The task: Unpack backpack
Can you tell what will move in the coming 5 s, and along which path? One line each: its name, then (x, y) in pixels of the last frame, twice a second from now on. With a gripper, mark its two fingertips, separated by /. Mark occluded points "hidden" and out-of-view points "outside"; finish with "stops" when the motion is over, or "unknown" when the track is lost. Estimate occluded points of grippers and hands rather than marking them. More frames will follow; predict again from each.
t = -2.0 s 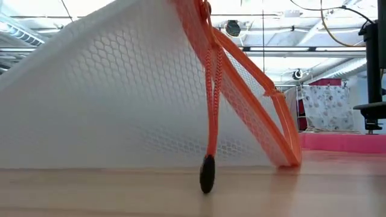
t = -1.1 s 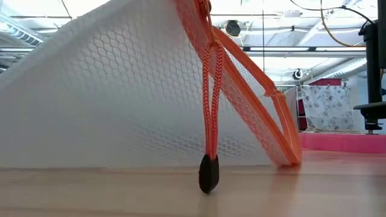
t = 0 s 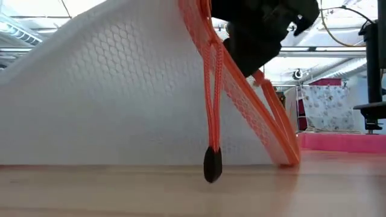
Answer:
right gripper: (232, 84)/(223, 72) (269, 78)/(261, 70) (307, 72)/(298, 67) (341, 93)/(332, 88) (373, 111)/(368, 104) outside outside outside outside outside outside

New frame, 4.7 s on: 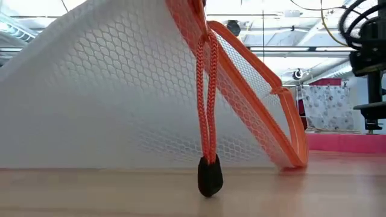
white mesh pouch with orange zipper: (140, 92) (140, 92) (140, 91) (141, 89) (141, 89) (144, 89) (149, 89) stops
small pink and white box: hidden hidden hidden hidden hidden hidden (238, 62) (200, 126) (184, 136) (167, 146) (164, 148)
right gripper: outside outside outside outside outside outside (232, 37)/(252, 65) (219, 78)/(247, 86) (277, 71)/(284, 74) (334, 64)/(322, 63) (342, 84)/(330, 82)

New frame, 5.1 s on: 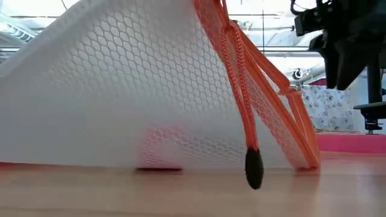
pink flower-shaped tray: (343, 142) (343, 142) (339, 142) (338, 142) (343, 123) (349, 99) (355, 75) (319, 36) (284, 71) (246, 109) (233, 119)
right gripper: (341, 90)/(330, 88) (366, 119)/(337, 113) (359, 137)/(335, 131) (355, 150)/(333, 141) (359, 132)/(334, 123) (364, 108)/(336, 99) (369, 83)/(338, 75) (335, 10)/(308, 38) (317, 59)/(271, 76) (285, 99)/(259, 77) (301, 88)/(271, 54)

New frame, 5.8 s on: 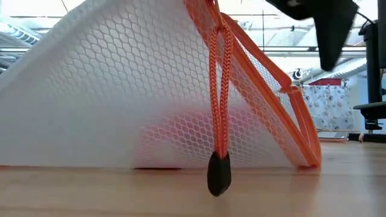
white mesh pouch with orange zipper: (148, 92) (146, 91) (144, 91) (142, 91) (145, 90) (147, 92) (146, 93) (138, 90) stops
small pink and white box: (160, 148) (143, 149) (125, 150) (116, 150) (115, 149) (113, 150) (107, 151) (89, 151) (78, 151) (63, 151) hidden
pink flower-shaped tray: (212, 135) (202, 136) (192, 136) (185, 137) (185, 136) (189, 138) (189, 139) (171, 136) (168, 136) (166, 136) (170, 136)
left gripper: outside outside outside outside outside outside outside (222, 51)/(208, 54) (226, 47)/(212, 52) (245, 26)/(229, 41) outside
right gripper: (326, 71)/(289, 18) (318, 52)/(287, 11) (309, 34)/(285, 4) (338, 27)/(322, 22) (328, 60)/(301, 48) (306, 85)/(279, 68) (287, 99)/(266, 84) (283, 93)/(270, 93) (284, 95)/(273, 95) (288, 98)/(279, 96) (290, 99)/(282, 96)

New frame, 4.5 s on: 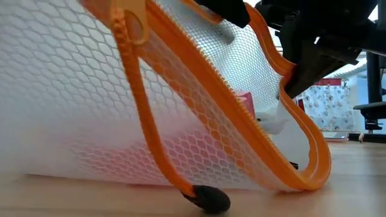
white mesh pouch with orange zipper: (136, 90) (136, 92) (135, 92) (133, 92) (131, 91) (130, 90) (130, 90) (133, 91) (134, 88) (137, 77) (156, 67)
crumpled white item: (264, 124) (263, 124) (263, 124) (262, 124) (261, 124) (259, 124) (257, 124) (257, 124) (256, 124) hidden hidden
small pink and white box: (63, 151) hidden hidden hidden hidden hidden hidden hidden (62, 149) (67, 145) (64, 141)
pink flower-shaped tray: (166, 136) (170, 136) (172, 136) (172, 136) (172, 136) (170, 136) (169, 136) (169, 137) (167, 136) (164, 133) (161, 117)
black pen: (227, 162) (227, 163) (226, 162) (225, 162) (224, 161) (223, 161) (220, 160) (220, 160) (219, 160) hidden (224, 129)
black pen with clip: hidden (223, 159) hidden hidden hidden hidden hidden hidden hidden hidden (231, 134)
left gripper: (245, 26)/(229, 41) outside outside outside outside outside outside (150, 36)/(157, 11) (176, 29)/(184, 9) outside outside
right gripper: (288, 98)/(279, 96) (290, 99)/(282, 96) (289, 101)/(282, 96) (286, 103)/(280, 98) (283, 106)/(278, 100) (280, 107)/(275, 101) (276, 108)/(271, 102) (275, 108)/(270, 102) (276, 108)/(271, 102) (284, 90)/(276, 83) (299, 27)/(286, 18)

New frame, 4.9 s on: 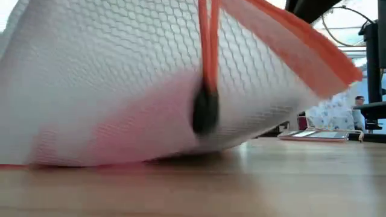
white mesh pouch with orange zipper: (154, 68) (166, 65) (178, 63) (176, 63) (177, 62) (174, 61) (174, 61) (174, 62) (174, 62) (168, 63) (165, 64)
small pink and white box: (59, 145) (85, 123) (111, 100) (116, 101) (122, 105) (123, 107) (123, 108) (122, 109) (122, 109) (117, 108) (114, 107)
pink flower-shaped tray: (158, 119) (173, 105) (188, 92) (192, 92) (194, 93) (192, 92) (193, 94) (192, 94) (192, 95) (186, 97) (183, 98)
black pen: (226, 133) (216, 112) (206, 92) (207, 87) (211, 91) (207, 90) (210, 93) (210, 93) (211, 95) (205, 97) (201, 99)
black pen with clip: (232, 136) (226, 123) (221, 110) (222, 108) (221, 112) (219, 113) (219, 115) (219, 117) (219, 118) (212, 121) (207, 122)
right gripper: (299, 27)/(286, 18) outside outside (218, 25)/(216, 12) (241, 22)/(236, 13) (219, 15)/(215, 7) (220, 9)/(214, 2) (215, 15)/(209, 6) (212, 17)/(206, 9) (205, 25)/(199, 16) (201, 30)/(195, 20)

